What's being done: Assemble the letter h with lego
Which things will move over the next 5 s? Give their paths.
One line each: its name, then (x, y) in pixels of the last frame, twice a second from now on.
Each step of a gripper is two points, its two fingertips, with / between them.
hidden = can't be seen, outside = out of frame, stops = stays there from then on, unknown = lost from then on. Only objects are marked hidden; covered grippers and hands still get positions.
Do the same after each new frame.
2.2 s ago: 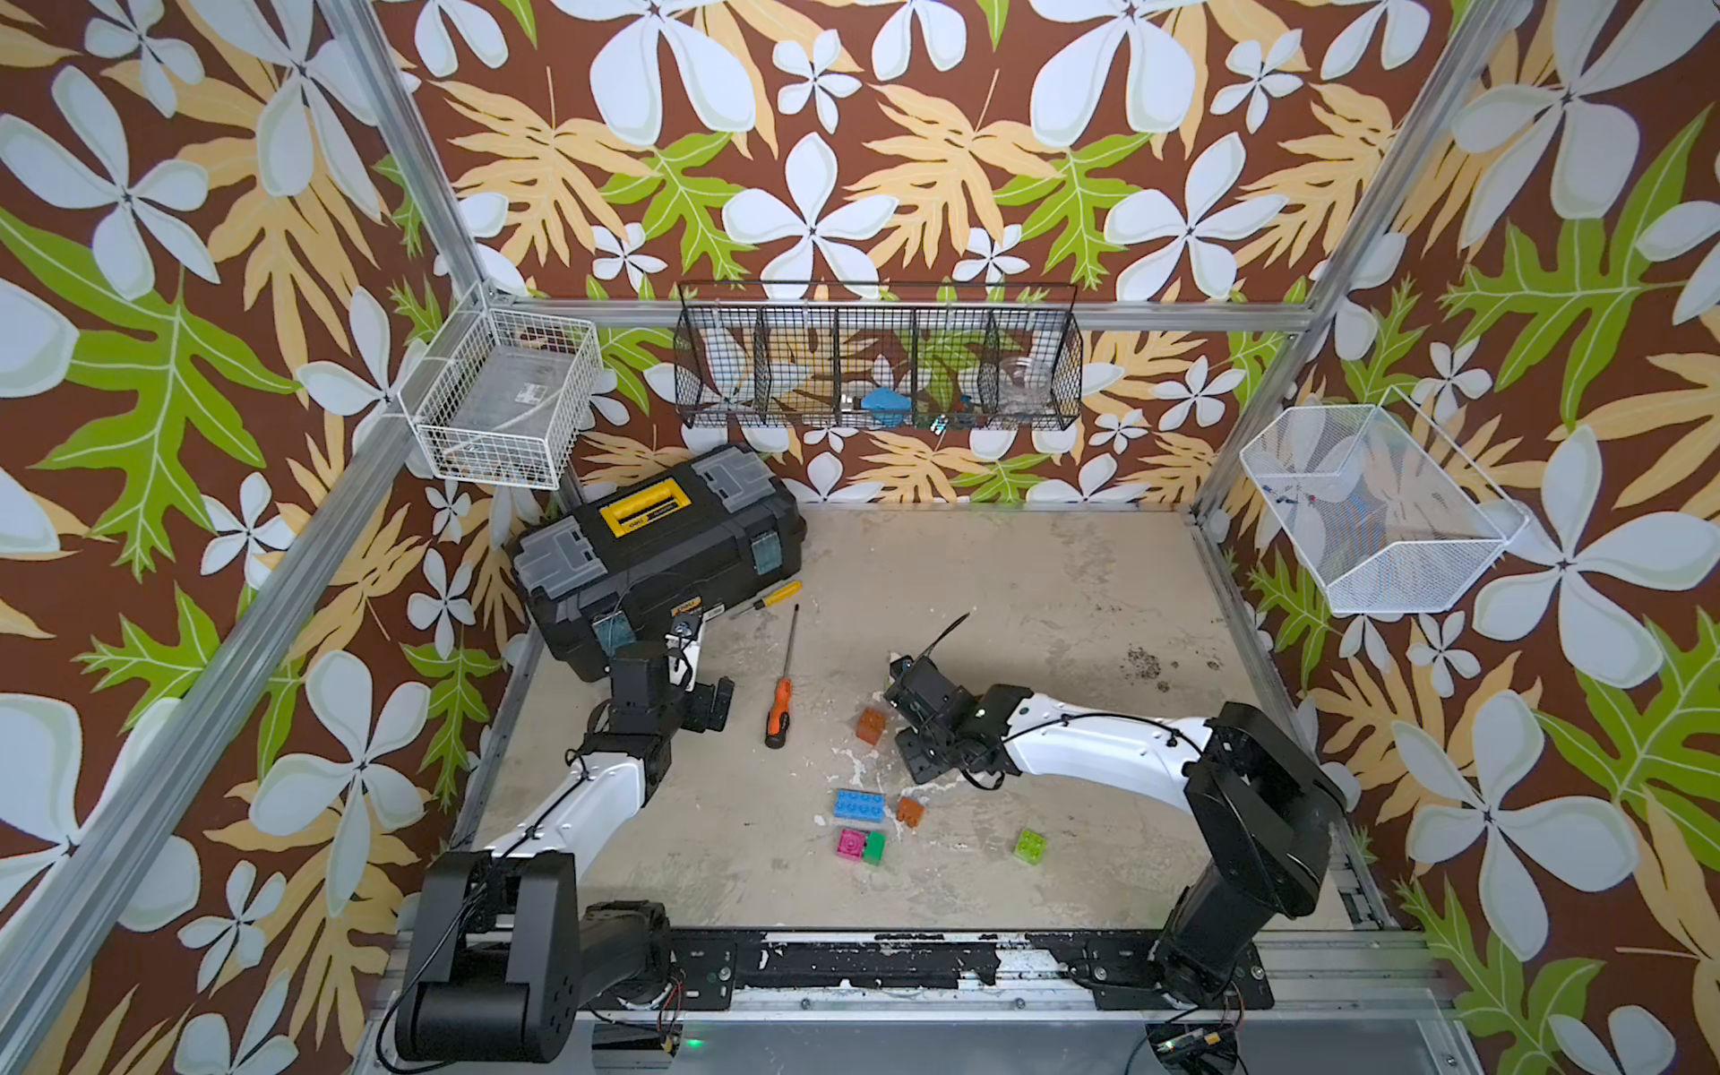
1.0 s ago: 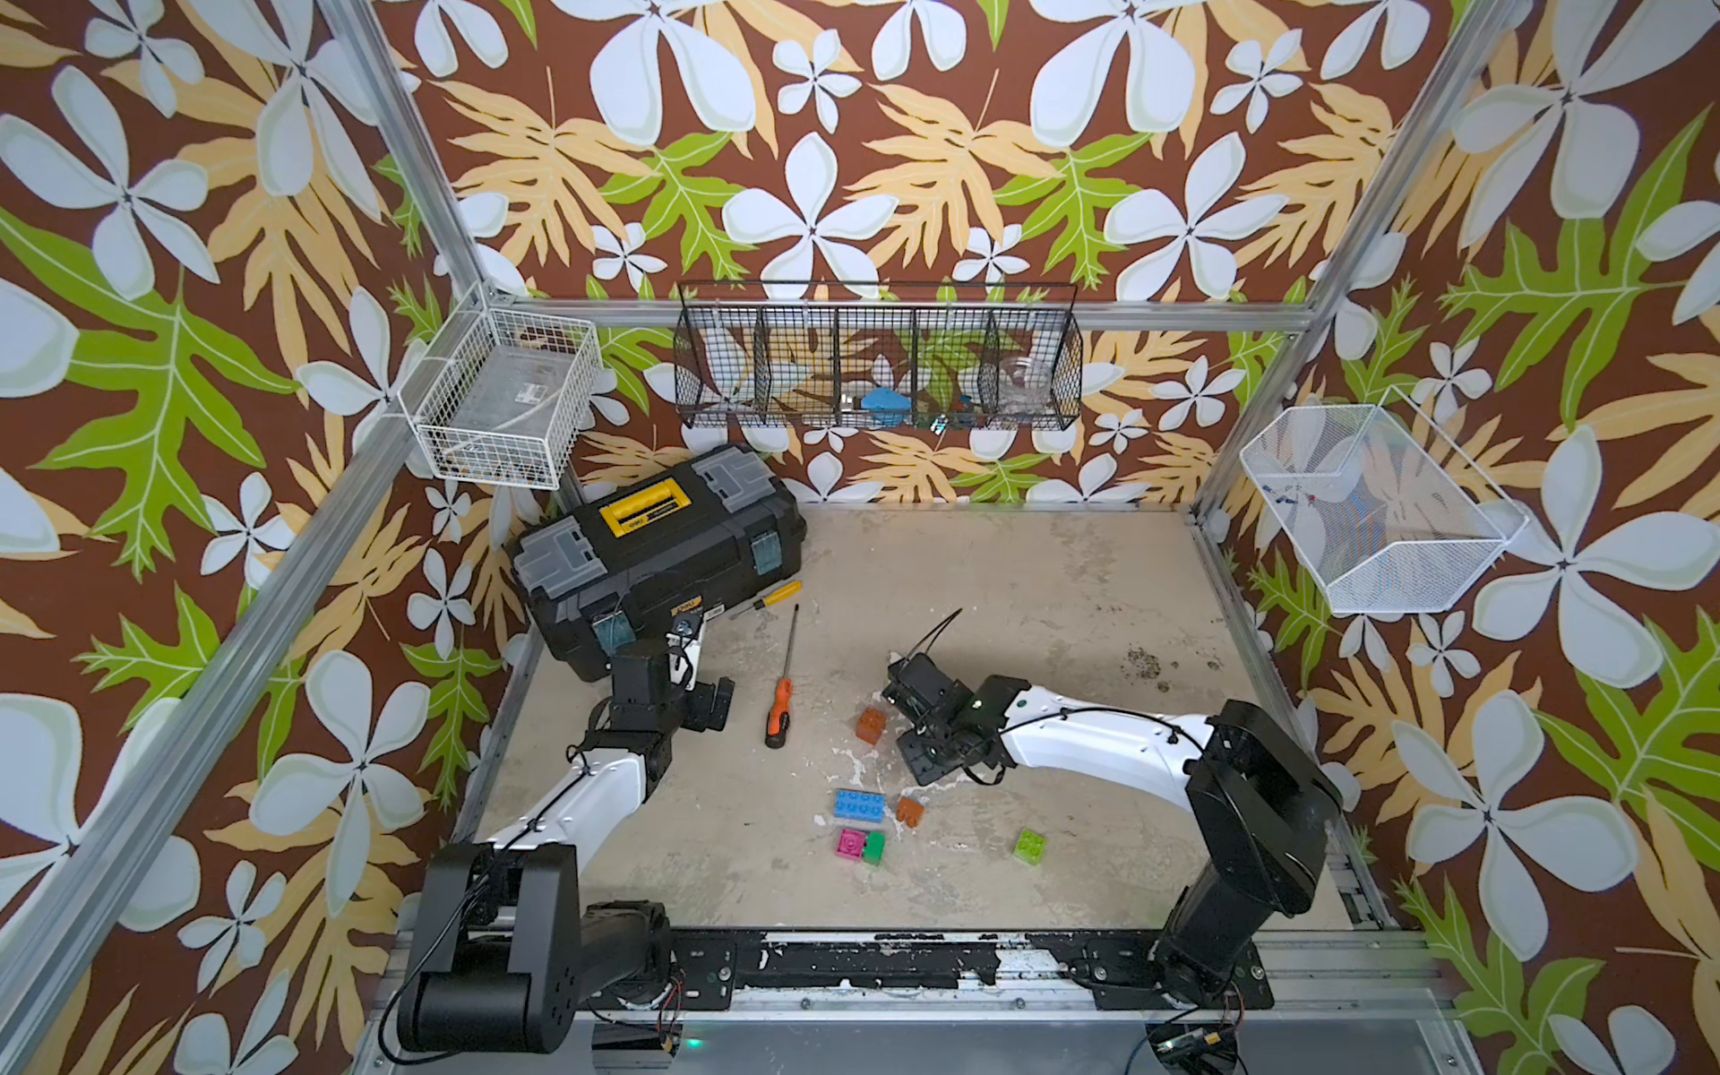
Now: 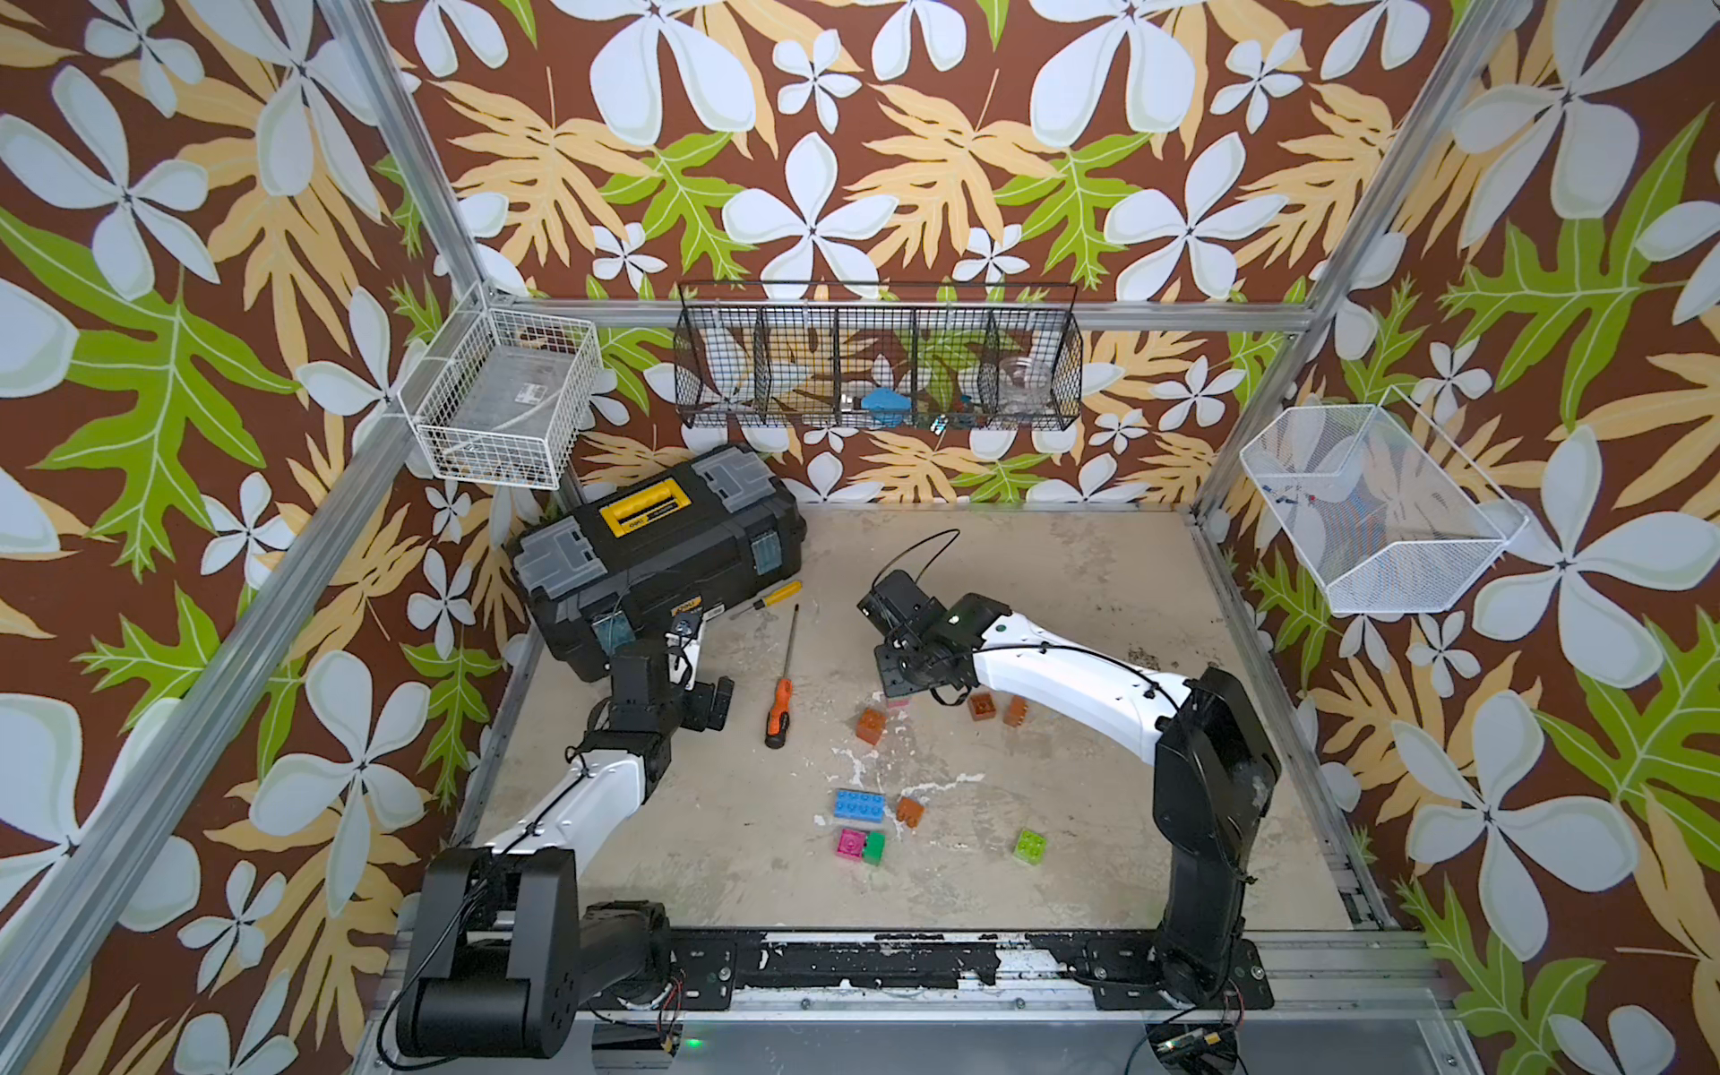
robot's right gripper: (896, 672)/(916, 667) (887, 673)/(907, 669) (892, 678)/(912, 674) (894, 680)/(914, 675) (889, 670)/(908, 665) (860, 687)/(879, 679) (846, 716)/(867, 709) (814, 719)/(835, 717) (820, 719)/(842, 716) (812, 721)/(844, 718) (820, 720)/(858, 716)

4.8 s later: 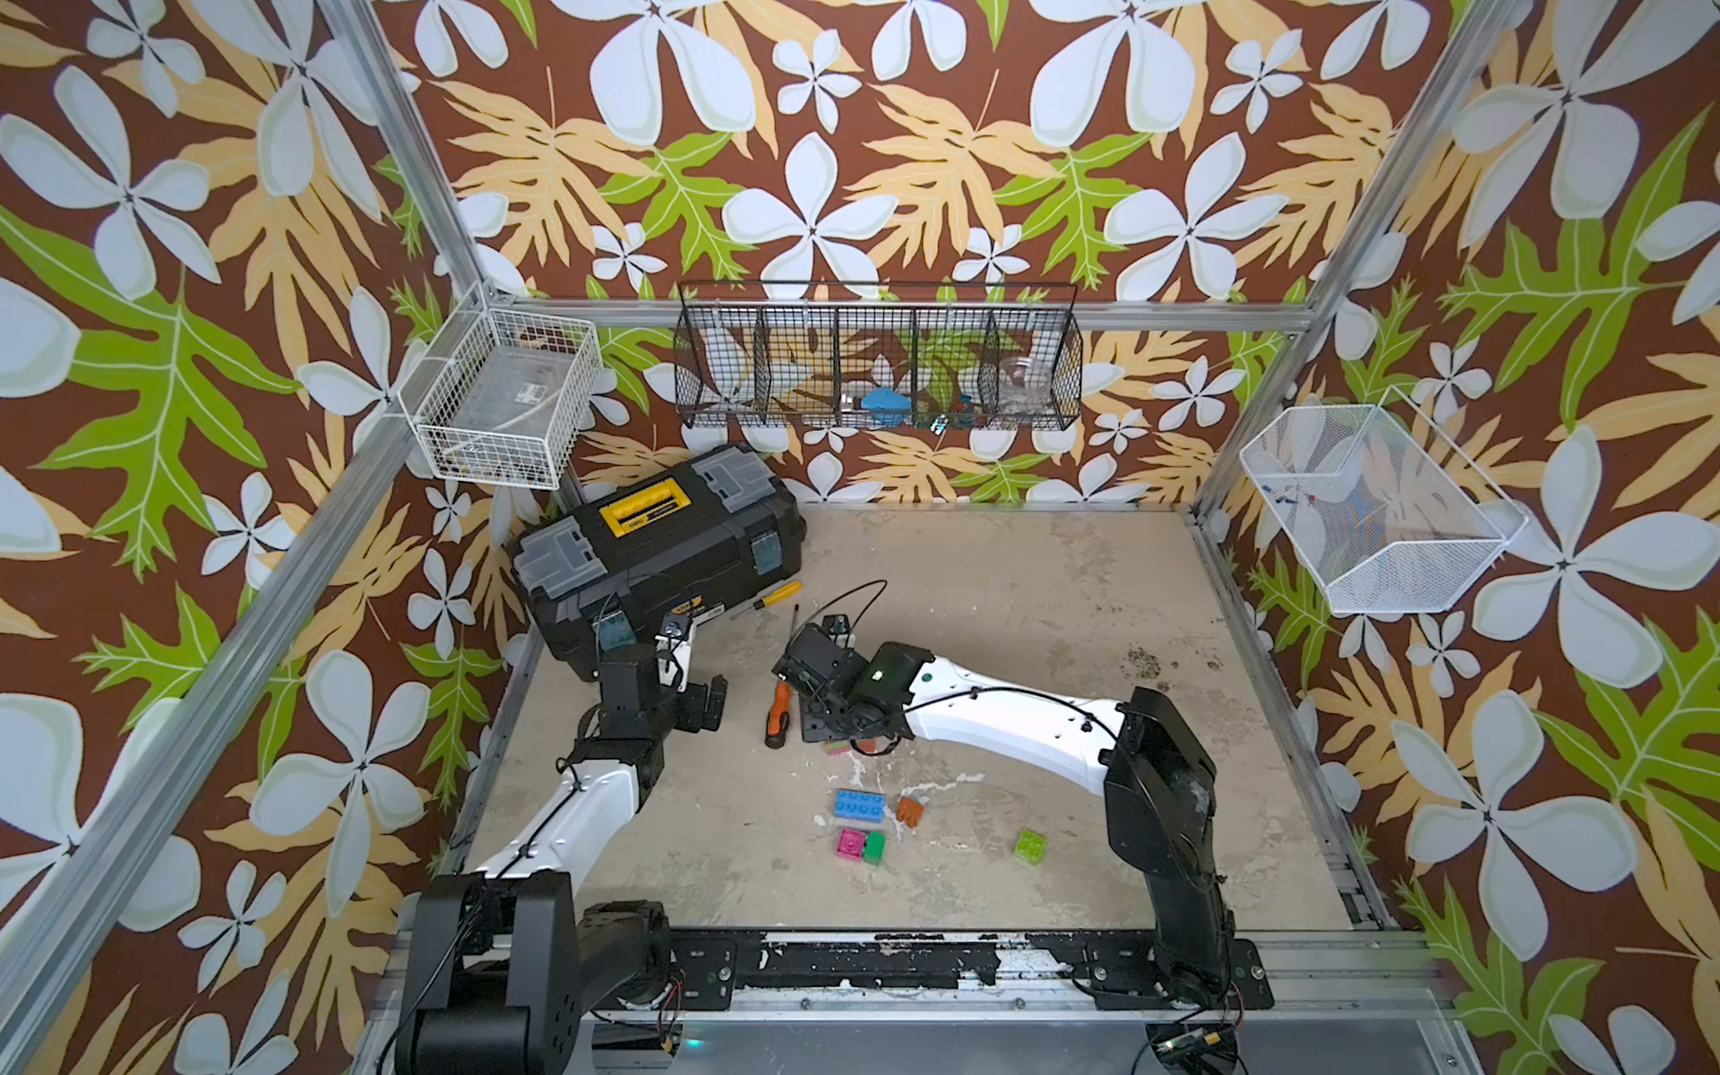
robot's left gripper: (652, 666)/(718, 680) (698, 626)/(752, 644) (719, 656)/(768, 671) (720, 659)/(768, 674) (731, 654)/(775, 668) (748, 663)/(791, 677) (750, 677)/(795, 700) (766, 682)/(801, 728) (766, 674)/(801, 723) (768, 667)/(802, 719) (796, 658)/(827, 715)
robot's right gripper: (811, 715)/(848, 712) (839, 706)/(872, 699) (824, 704)/(851, 693) (828, 713)/(854, 701) (831, 687)/(862, 677) (825, 696)/(853, 686) (828, 707)/(854, 697) (829, 707)/(854, 698) (832, 710)/(856, 702) (831, 699)/(859, 689) (890, 663)/(919, 657)

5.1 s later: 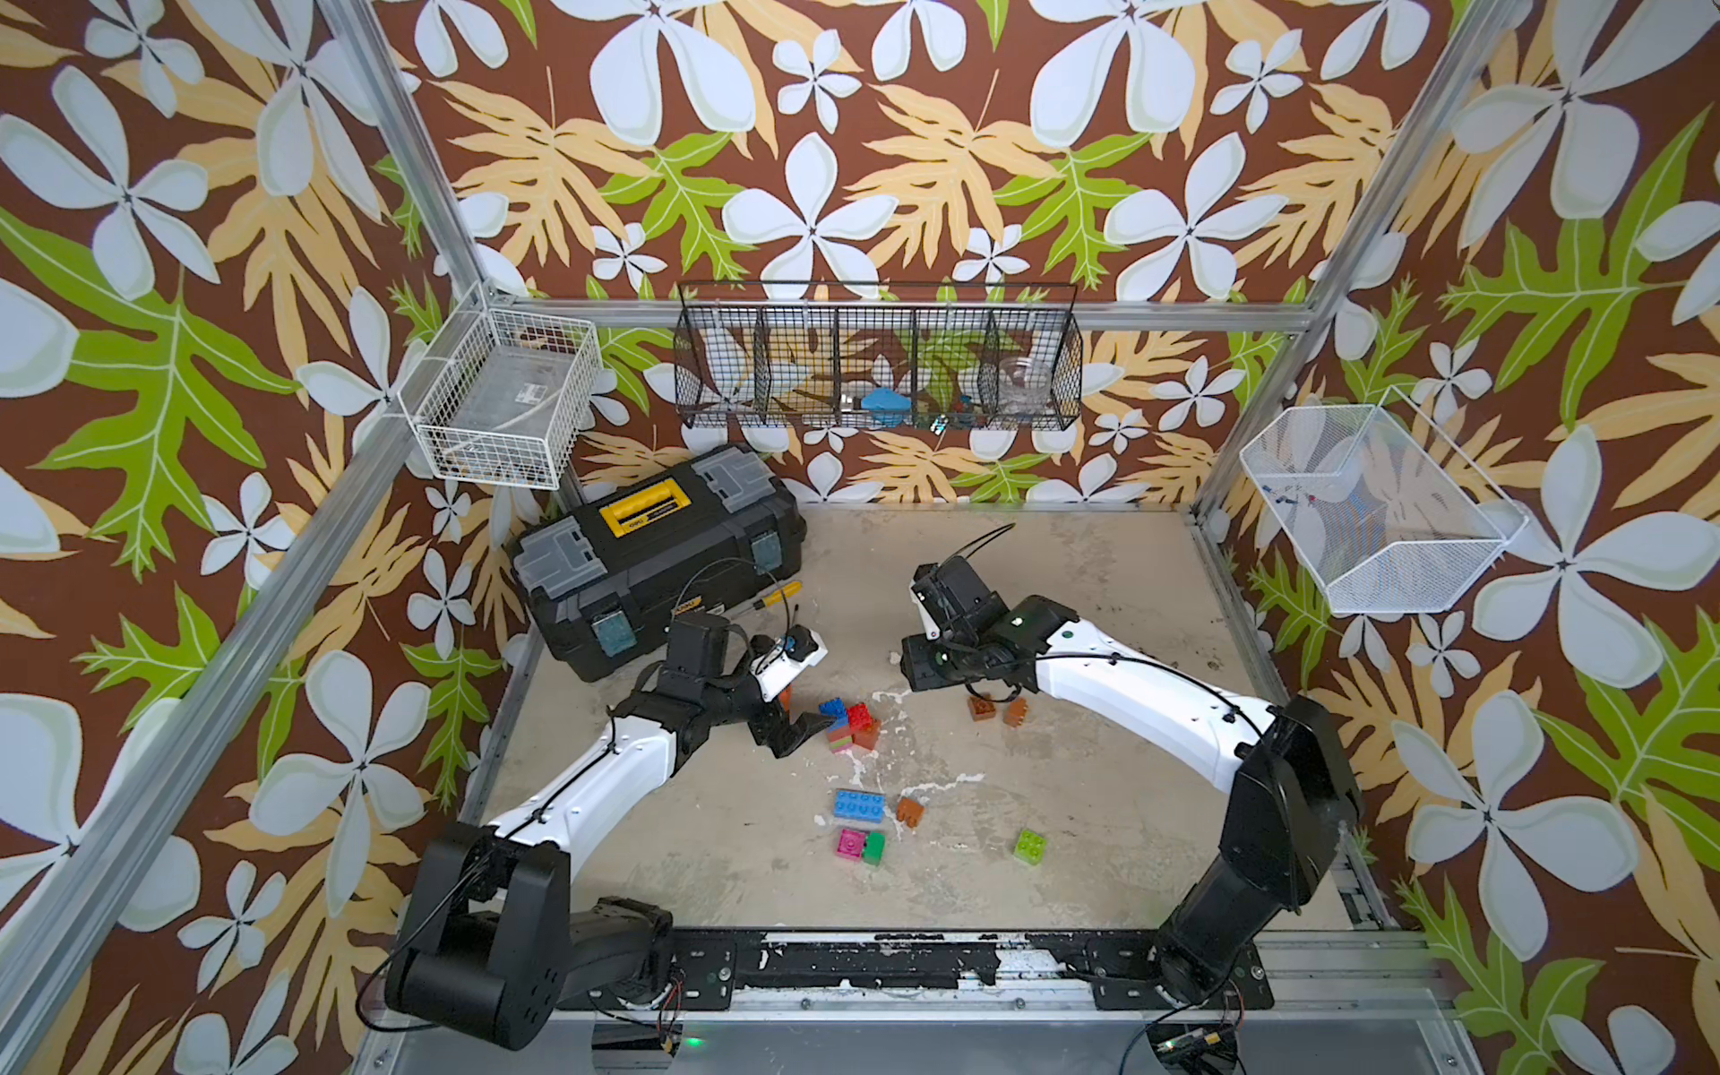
robot's left gripper: (802, 661)/(833, 718) (823, 686)/(849, 736) (821, 692)/(845, 739) (824, 709)/(843, 746) (828, 717)/(838, 740) (831, 710)/(837, 731) (827, 703)/(830, 725) stops
robot's right gripper: (902, 668)/(931, 662) (913, 682)/(940, 678) (899, 688)/(925, 684) (897, 690)/(923, 685) (903, 700)/(929, 695) (908, 714)/(933, 708) (901, 721)/(926, 716) (883, 730)/(909, 734) (875, 738)/(899, 753) stops

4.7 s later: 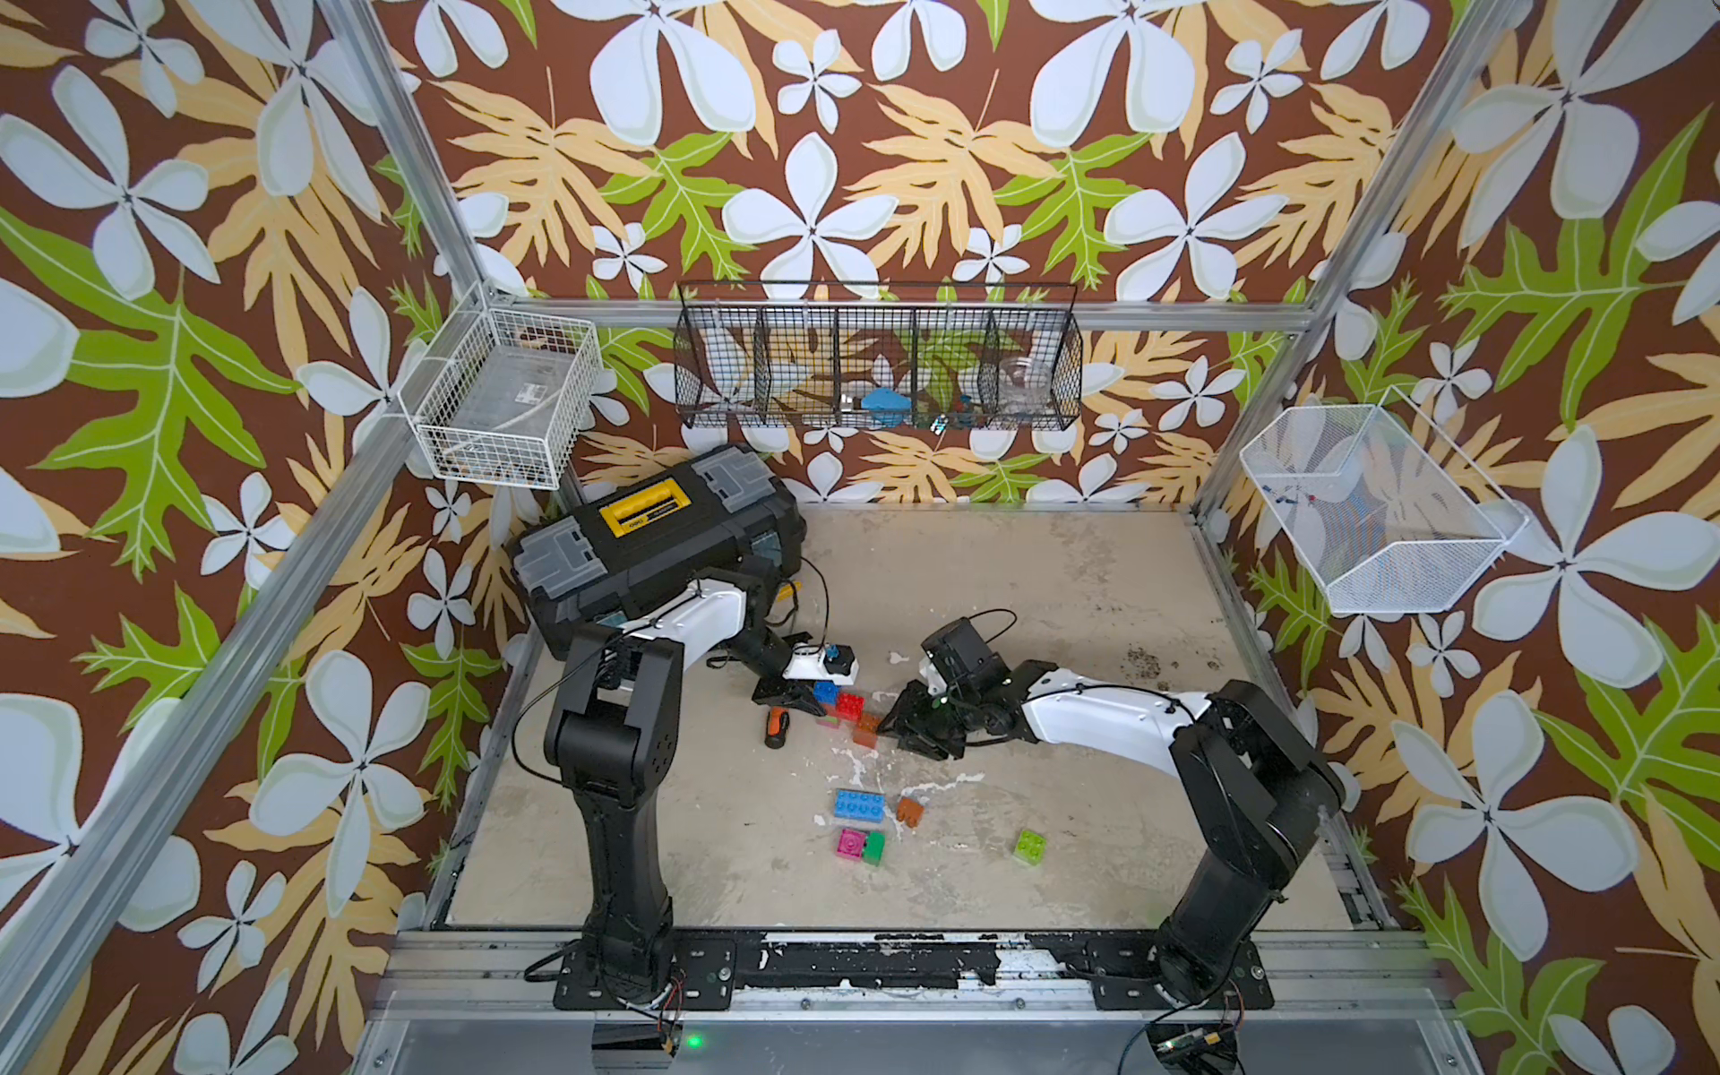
robot's right gripper: (878, 731)/(897, 744) (880, 731)/(900, 743) (881, 728)/(901, 741) (883, 728)/(903, 742) (870, 707)/(894, 719) (867, 715)/(884, 723) (862, 715)/(875, 721) stops

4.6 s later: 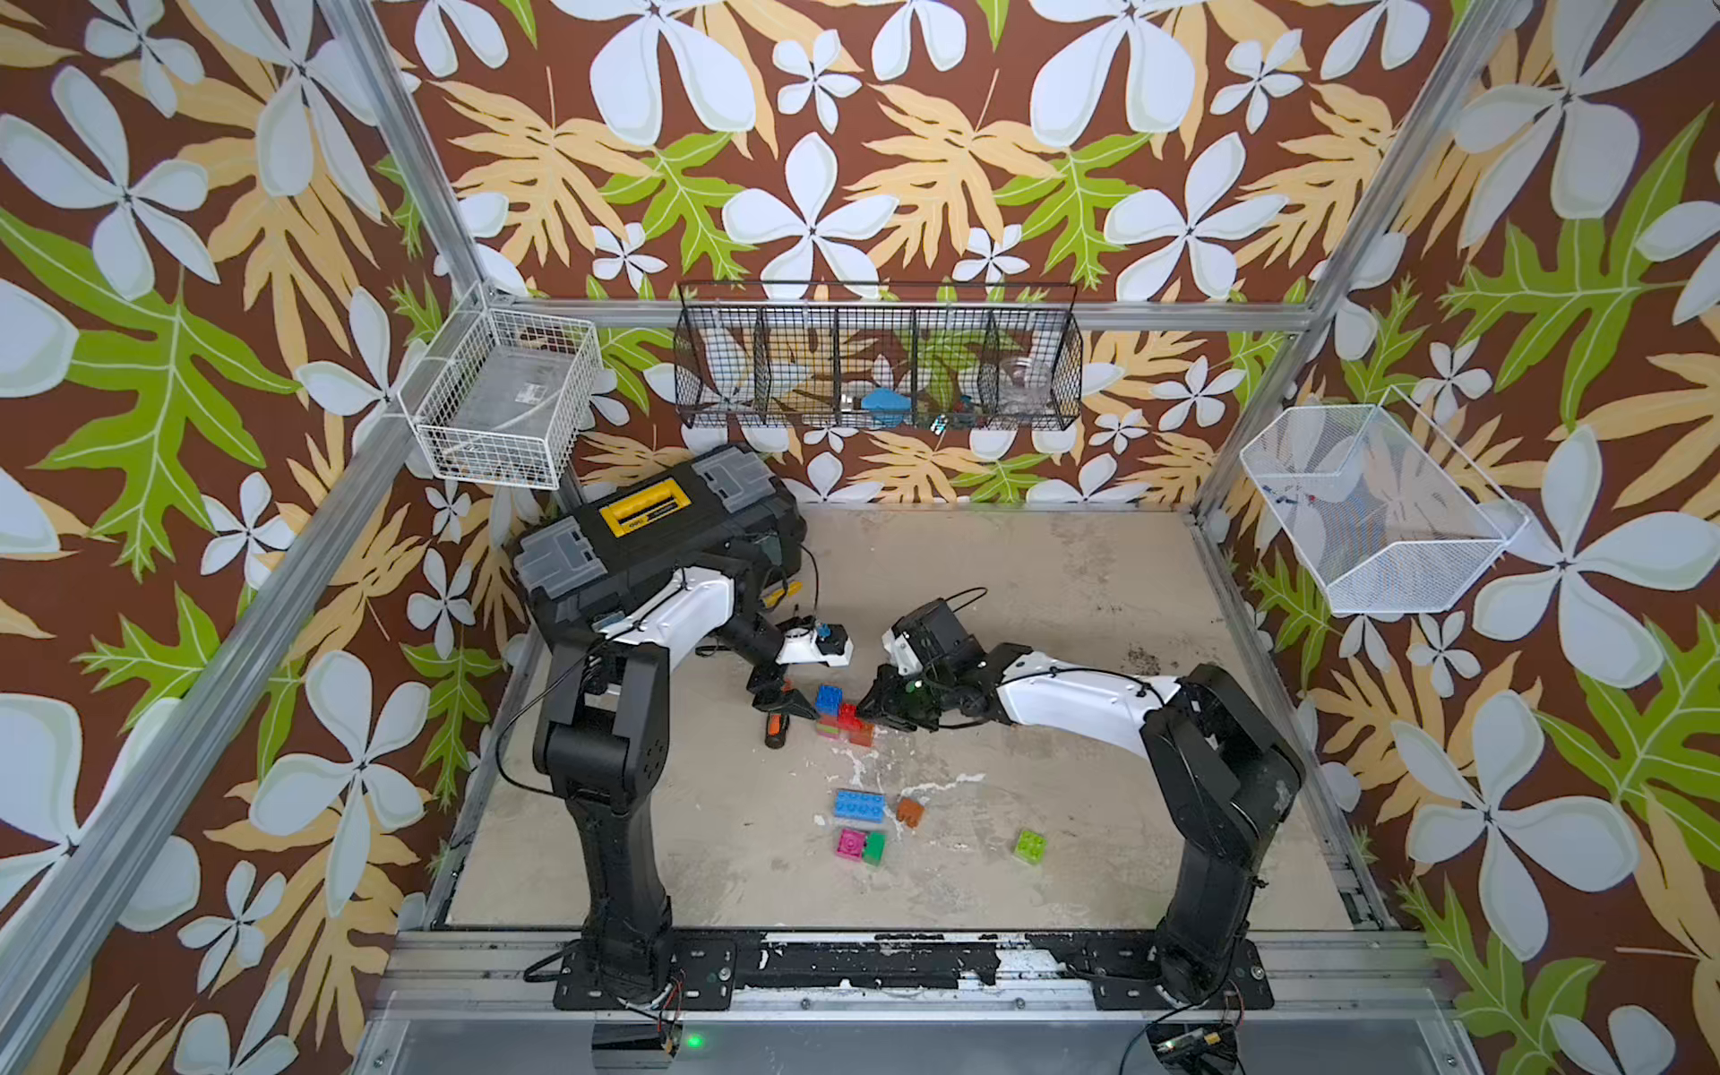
reddish-brown lego brick: (860, 728) (859, 727) (858, 726) (857, 726) (857, 726) (859, 728) (860, 728) (860, 728) (863, 726) (841, 744) (833, 763)
robot's left gripper: (834, 666)/(819, 718) (838, 656)/(828, 702) (829, 665)/(823, 710) (839, 633)/(832, 681) (834, 651)/(834, 694) (833, 605)/(835, 658) (757, 627)/(782, 670) (699, 673)/(743, 702) stops
robot's right gripper: (860, 716)/(866, 719) (858, 715)/(865, 718) (858, 715)/(865, 717) (857, 714)/(864, 716) (857, 714)/(863, 716) (856, 711)/(867, 715) (867, 689)/(890, 682) (860, 734)/(877, 701) (856, 723)/(867, 699) (835, 737)/(841, 721) (834, 749)/(842, 736)

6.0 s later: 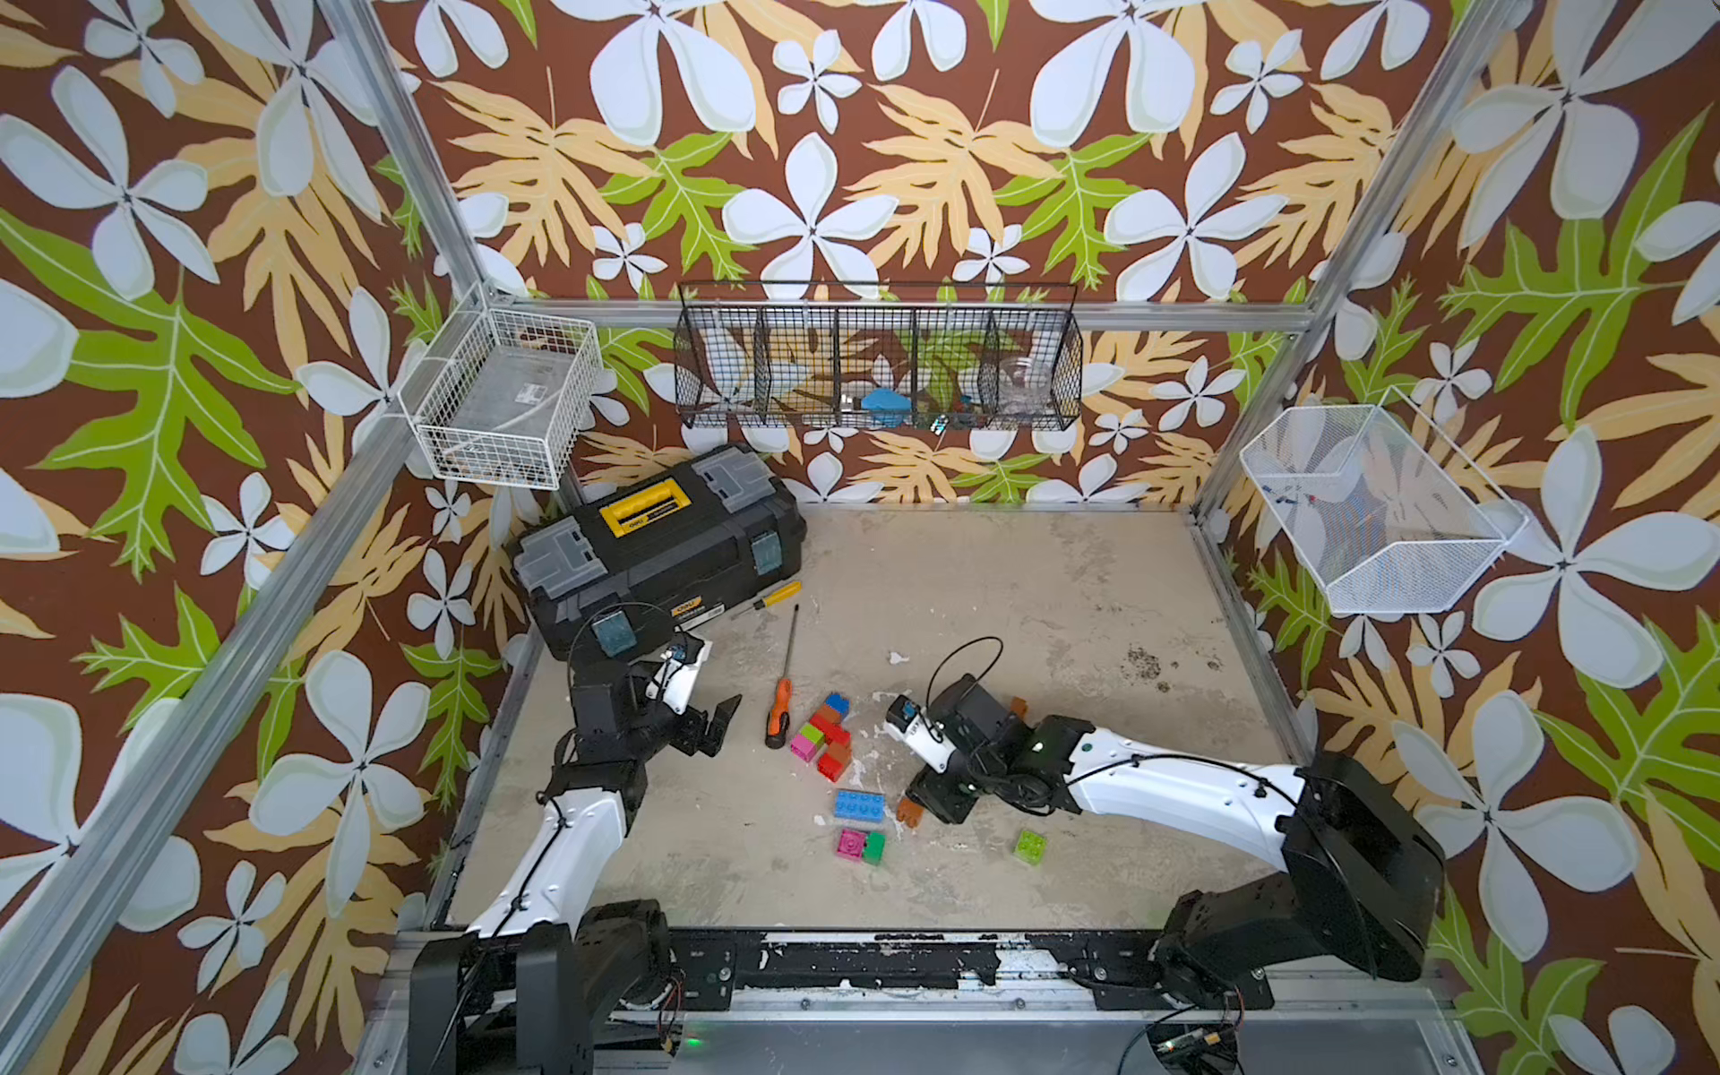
small orange lego brick: (906, 809) (908, 809) (905, 779) (900, 742) hidden hidden hidden hidden hidden hidden (881, 755)
robot's left gripper: (679, 667)/(737, 698) (679, 666)/(737, 697) (682, 668)/(739, 700) (685, 668)/(741, 702) (712, 657)/(762, 703) (867, 659)/(904, 715) (891, 708)/(936, 742) (893, 726)/(920, 743) (896, 730)/(912, 746) (871, 752)/(885, 775) (891, 729)/(920, 771)
robot's right gripper: (909, 795)/(929, 767) (908, 814)/(917, 800) (889, 765)/(896, 762) (913, 740)/(929, 738) (913, 709)/(936, 696) (1013, 677)/(1070, 684) (1040, 683)/(1095, 695) (1039, 684)/(1093, 694) (1036, 681)/(1091, 688) (1023, 690)/(1077, 693) (1020, 712)/(1064, 709)

